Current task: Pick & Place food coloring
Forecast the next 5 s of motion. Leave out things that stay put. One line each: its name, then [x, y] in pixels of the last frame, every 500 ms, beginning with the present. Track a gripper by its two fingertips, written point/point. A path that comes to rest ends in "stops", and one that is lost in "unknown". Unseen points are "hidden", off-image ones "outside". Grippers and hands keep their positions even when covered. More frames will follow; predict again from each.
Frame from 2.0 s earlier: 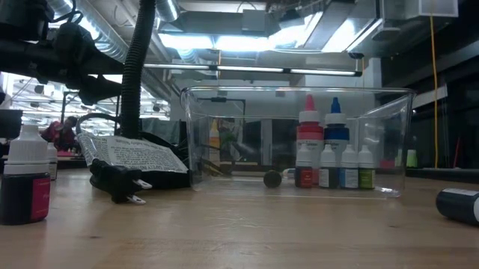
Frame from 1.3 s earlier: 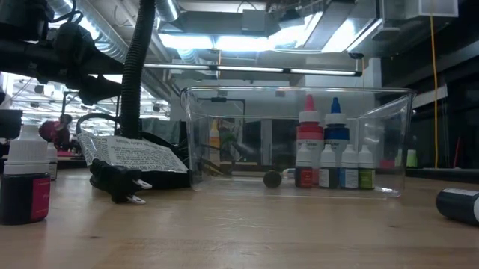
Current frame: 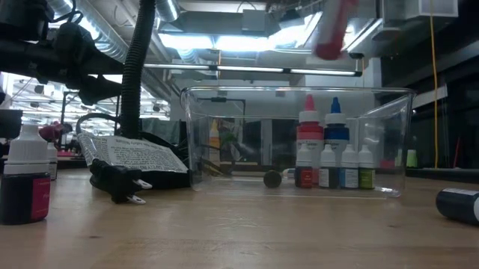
large orange-red food coloring bottle: [335, 19] [307, 58] [280, 98] [283, 134] [295, 144] [288, 144] stops
large pink food coloring bottle: [310, 143] [310, 143] [310, 143] [311, 143] [324, 143] stops
large blue food coloring bottle: [336, 144] [336, 144] [336, 144] [336, 144] [346, 144] stops
robot's right gripper: outside/[348, 1] [277, 40]/[279, 48] [276, 82]/[278, 87] [287, 112]/[288, 115] [296, 123]/[296, 125] [297, 121]/[296, 124] [286, 74]/[290, 81] [282, 63]/[295, 70] [284, 112]/[299, 115] [285, 149]/[300, 150] [286, 175]/[300, 174]

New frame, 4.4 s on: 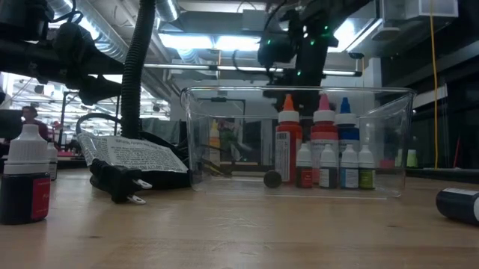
robot's left gripper: [134, 90]/[132, 72] [134, 90]/[132, 72] [134, 91]/[132, 72] [134, 90]/[132, 72] [134, 90]/[132, 72] [134, 89]/[132, 70] [137, 64]/[134, 38] [134, 32]/[128, 2] outside outside outside
robot's right gripper: [285, 142]/[300, 143] [286, 172]/[301, 171] [287, 177]/[296, 176] [295, 169]/[299, 168] [291, 114]/[295, 115] [273, 50]/[276, 53] [264, 12]/[267, 16] [265, 13]/[267, 16] outside outside outside

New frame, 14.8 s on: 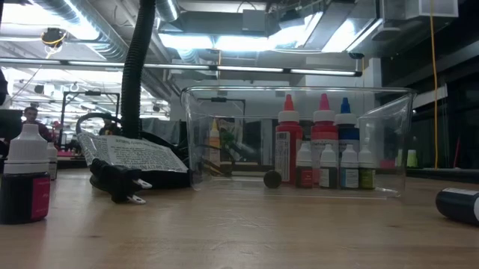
small dark bottle with white cap: hidden hidden hidden hidden hidden [243, 4] [239, 6] [270, 19] [308, 21] [314, 22] [288, 41]
robot's right gripper: outside outside outside outside outside outside [235, 5]/[238, 9] [268, 17]/[270, 19] outside [312, 21]/[313, 25] [283, 35]/[283, 40]

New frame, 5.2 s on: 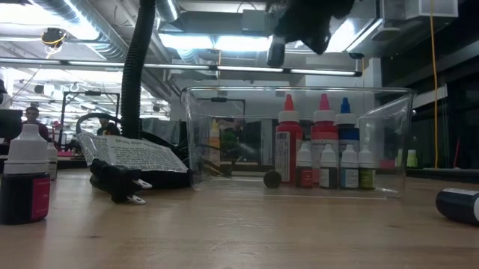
small dark bottle with white cap: [277, 48] [260, 95] [252, 110] [249, 114] [247, 132] [244, 147] [244, 155] [243, 161] stops
robot's right gripper: [274, 39]/[274, 43] [255, 83]/[255, 86] [247, 99]/[248, 102] [244, 103]/[244, 106] [242, 119]/[241, 121] [240, 139]/[239, 139] [241, 146]/[240, 147] [241, 146]/[240, 148] [248, 110]/[247, 114] [357, 3]/[339, 12] outside

